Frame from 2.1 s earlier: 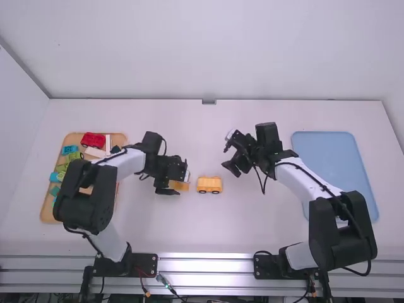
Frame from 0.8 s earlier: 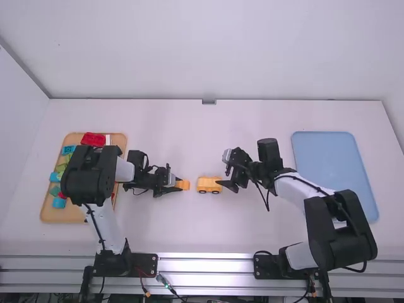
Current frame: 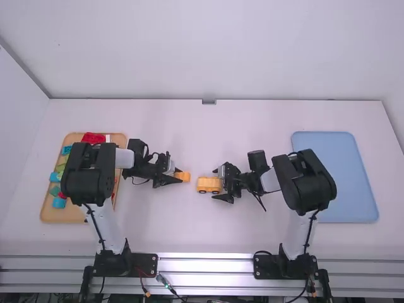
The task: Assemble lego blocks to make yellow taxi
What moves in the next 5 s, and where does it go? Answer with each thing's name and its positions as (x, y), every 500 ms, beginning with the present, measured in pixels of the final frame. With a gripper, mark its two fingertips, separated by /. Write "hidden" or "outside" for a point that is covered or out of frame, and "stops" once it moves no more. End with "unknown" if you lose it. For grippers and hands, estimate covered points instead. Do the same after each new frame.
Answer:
yellow lego brick: (182, 177) (192, 177) (202, 178) (206, 179) (207, 181) stops
robot's left gripper: (183, 174)/(182, 180) (183, 173)/(183, 180) (201, 174)/(201, 181) (206, 177)/(207, 184) (209, 178)/(209, 185) (211, 179)/(211, 185) (210, 178)/(211, 185) (207, 178)/(208, 184) (207, 180)/(208, 186) stops

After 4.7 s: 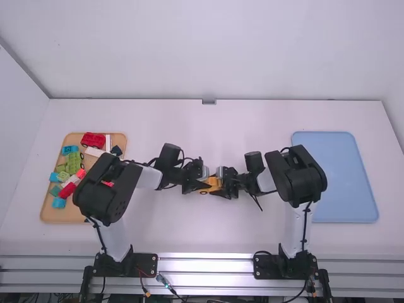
yellow lego brick: (208, 181) (208, 181) (208, 181) (208, 182) (208, 182) (207, 182) (207, 182) (207, 175) (253, 169) (299, 163) (326, 159)
yellow wheeled lego car base: (210, 186) (210, 186) (210, 186) (209, 186) (209, 186) (208, 187) (208, 186) (208, 179) (253, 173) (298, 167) (325, 163)
robot's left gripper: (210, 181)/(210, 188) (210, 181)/(210, 187) (210, 180)/(210, 186) (210, 180)/(210, 188) (210, 180)/(210, 189) (208, 180)/(209, 189) (189, 167)/(192, 181) (138, 144)/(151, 150) (129, 153)/(144, 146) (124, 148)/(139, 141) (135, 153)/(152, 147)
robot's right gripper: (210, 192)/(210, 177) (210, 192)/(210, 177) (210, 192)/(210, 177) (210, 192)/(210, 177) (209, 192)/(209, 178) (208, 192)/(209, 178) (208, 192)/(209, 178) (208, 185)/(210, 171) (247, 151)/(256, 143) (322, 157)/(337, 159) (313, 165)/(338, 168)

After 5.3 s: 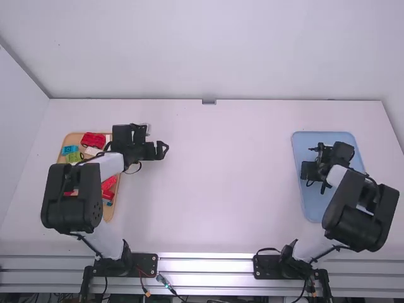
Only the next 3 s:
robot's left gripper: (149, 147)/(168, 147) (155, 123)/(176, 130) (141, 120)/(162, 125) (129, 144)/(143, 145) (132, 170)/(136, 170) (135, 181)/(135, 181) (131, 175)/(131, 175)
robot's right gripper: (304, 169)/(330, 171) (285, 139)/(314, 131) (279, 131)/(303, 126) (285, 142)/(300, 142) (286, 168)/(290, 168) (284, 179)/(284, 179) (289, 175)/(289, 175)

